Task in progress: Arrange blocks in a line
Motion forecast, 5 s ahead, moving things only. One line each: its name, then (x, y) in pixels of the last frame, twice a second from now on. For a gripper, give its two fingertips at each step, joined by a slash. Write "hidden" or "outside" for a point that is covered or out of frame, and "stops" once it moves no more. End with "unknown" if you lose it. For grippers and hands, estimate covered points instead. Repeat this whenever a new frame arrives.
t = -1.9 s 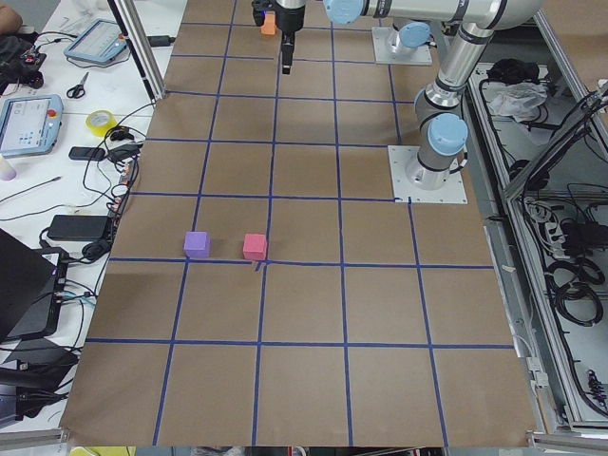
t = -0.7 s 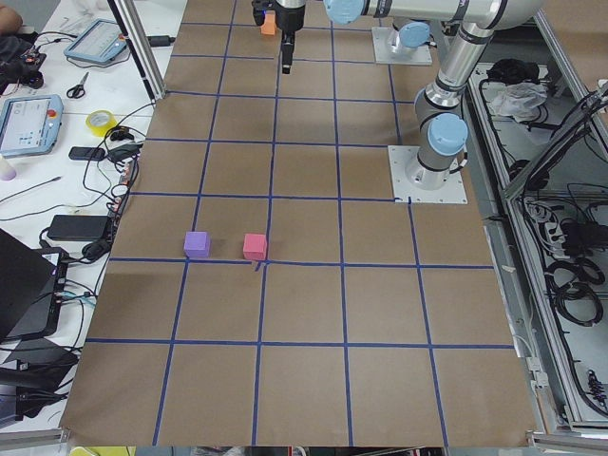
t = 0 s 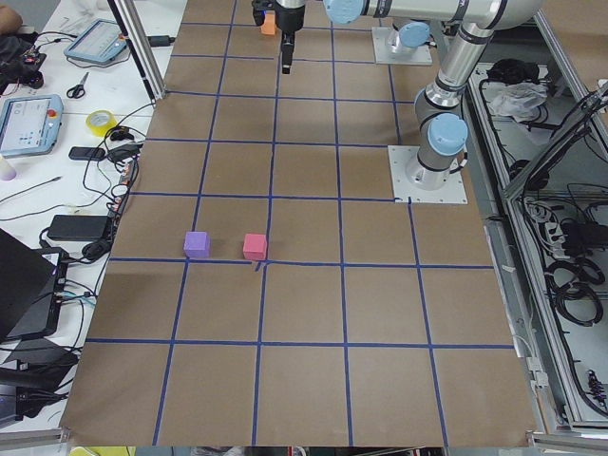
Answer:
robot's right gripper: outside outside outside outside outside outside (257, 12)/(262, 0) (263, 23)/(267, 11) (266, 27)/(270, 16) stops

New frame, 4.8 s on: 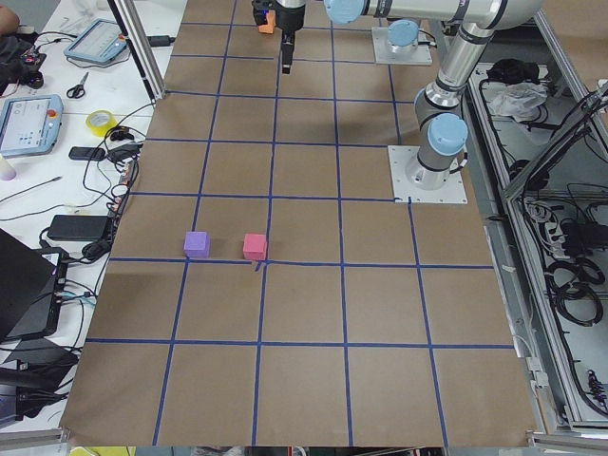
orange block: (267, 23) (251, 27) (240, 37) (239, 55) (240, 75) (245, 86) (249, 91) (251, 95) stops
robot's right gripper: (267, 26)/(268, 19) (254, 24)/(255, 17) (240, 37)/(239, 30) (237, 60)/(237, 52) (241, 80)/(242, 72) (245, 92)/(246, 84) (249, 96)/(249, 88) (252, 98)/(252, 89) (253, 98)/(254, 90) (253, 101)/(254, 88) (248, 92)/(249, 77)

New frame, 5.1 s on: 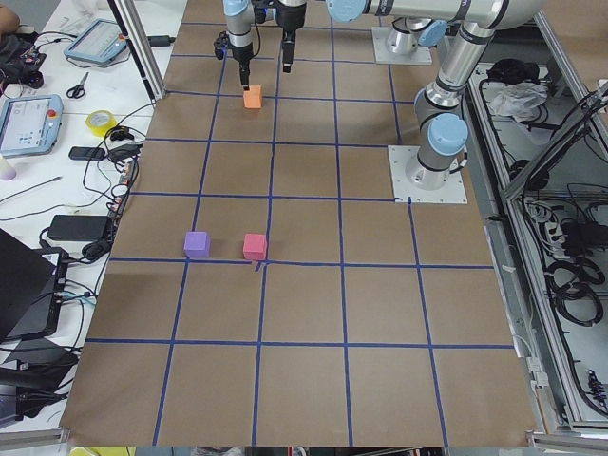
orange block: (253, 97) (253, 97) (253, 97) (253, 97) (253, 97) (253, 97) (253, 97) (252, 98) (240, 111) (228, 124) (220, 154)
robot's left gripper: (287, 73)/(287, 54) (281, 87)/(279, 69) (256, 94)/(253, 75) (248, 88)/(246, 71) (247, 96)/(247, 80) (250, 104)/(250, 89) (251, 104)/(250, 90) (252, 102)/(251, 93) (243, 98)/(243, 91) (222, 123)/(222, 114) (217, 183)/(217, 172)
robot's right gripper: (246, 86)/(248, 71) (252, 32)/(252, 18) outside outside outside stops

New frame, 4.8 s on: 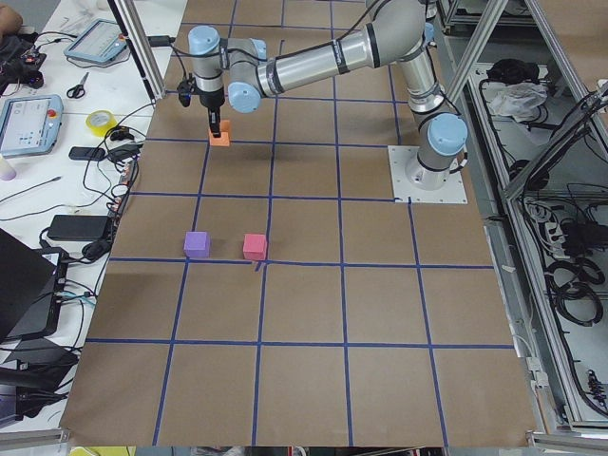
orange block: (219, 133) (220, 200) (221, 218) (223, 230) (224, 239) (225, 242) stops
robot's left gripper: (217, 163)/(216, 153) (217, 214)/(218, 202) (215, 236)/(216, 223) (218, 241)/(218, 229) (221, 248)/(222, 235) (222, 252)/(223, 239) (223, 252)/(224, 240) (222, 251)/(223, 238) (223, 252)/(224, 239) (225, 256)/(227, 233) (222, 255)/(225, 231)

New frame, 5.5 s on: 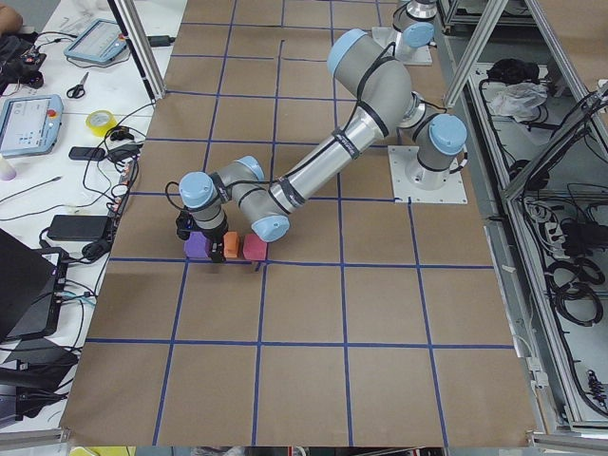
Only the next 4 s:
robot's left gripper: (223, 259)/(225, 234) (225, 259)/(227, 234) (225, 259)/(228, 234) (220, 248)/(224, 223) (232, 191)/(236, 165) (248, 132)/(253, 108) (259, 96)/(260, 75) (260, 76)/(262, 57) (270, 71)/(272, 52)

